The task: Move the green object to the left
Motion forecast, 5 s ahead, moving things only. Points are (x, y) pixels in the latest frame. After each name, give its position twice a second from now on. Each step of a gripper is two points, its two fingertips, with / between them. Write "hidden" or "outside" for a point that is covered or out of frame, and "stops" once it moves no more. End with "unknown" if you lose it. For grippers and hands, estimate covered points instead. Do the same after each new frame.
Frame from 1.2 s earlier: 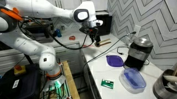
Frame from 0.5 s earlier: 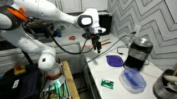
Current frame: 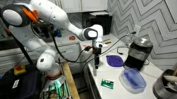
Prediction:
small green packet: (107, 84) (107, 84) (107, 84) (107, 84) (107, 84) (107, 84) (107, 84) (110, 82) (115, 80) (120, 72) (115, 70)
gripper: (97, 69)/(96, 65) (96, 71)/(96, 68) (97, 72)/(97, 69) (100, 76)/(100, 72) (103, 78)/(102, 76) (104, 79)/(103, 77) (104, 79)/(103, 79) (105, 79)/(105, 79) (113, 74)/(113, 73) (118, 67)/(118, 66) (113, 64)/(113, 64)

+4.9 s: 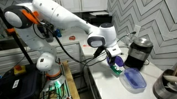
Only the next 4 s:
small green packet: (116, 70) (110, 70) stops
gripper: (113, 64)/(114, 64) (112, 60)/(112, 59) (111, 65)/(111, 64) (109, 74)/(109, 74) (106, 80)/(106, 80) (105, 79)/(105, 79) (108, 79)/(106, 75) (109, 78)/(107, 72) (108, 74)/(105, 66)

